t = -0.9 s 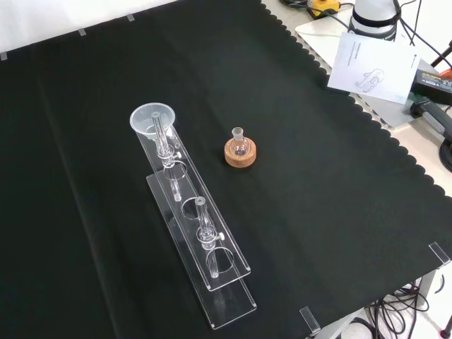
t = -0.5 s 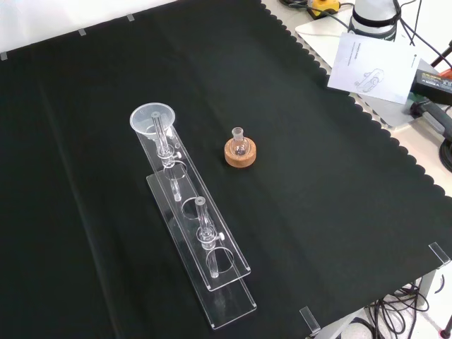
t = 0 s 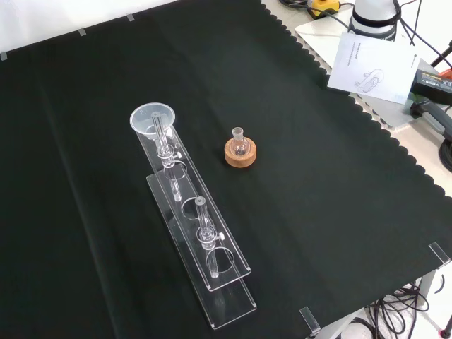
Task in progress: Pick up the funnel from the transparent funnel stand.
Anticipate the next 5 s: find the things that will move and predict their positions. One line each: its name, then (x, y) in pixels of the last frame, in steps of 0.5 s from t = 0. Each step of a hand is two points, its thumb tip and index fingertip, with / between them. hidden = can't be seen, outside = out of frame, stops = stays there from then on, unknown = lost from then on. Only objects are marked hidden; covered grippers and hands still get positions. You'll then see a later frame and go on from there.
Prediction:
white five-fingered robot hand: outside outside outside outside outside (192, 56)/(127, 45) (190, 79)/(123, 72) (187, 102)/(119, 99) (186, 115)/(117, 115) (186, 121)/(117, 123) (186, 128)/(118, 130)

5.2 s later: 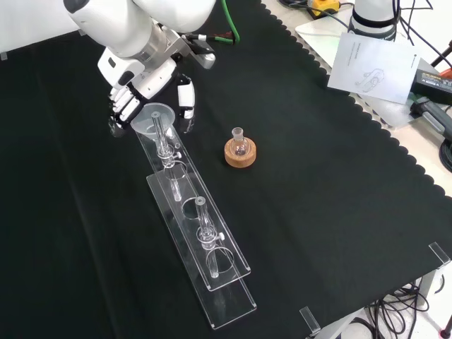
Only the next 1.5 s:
translucent plastic funnel: (153, 122) (154, 119) (154, 106) (155, 84)
white five-fingered robot hand: (186, 130)/(118, 133) (183, 128)/(124, 129) (181, 118)/(124, 110) (184, 100)/(124, 88)

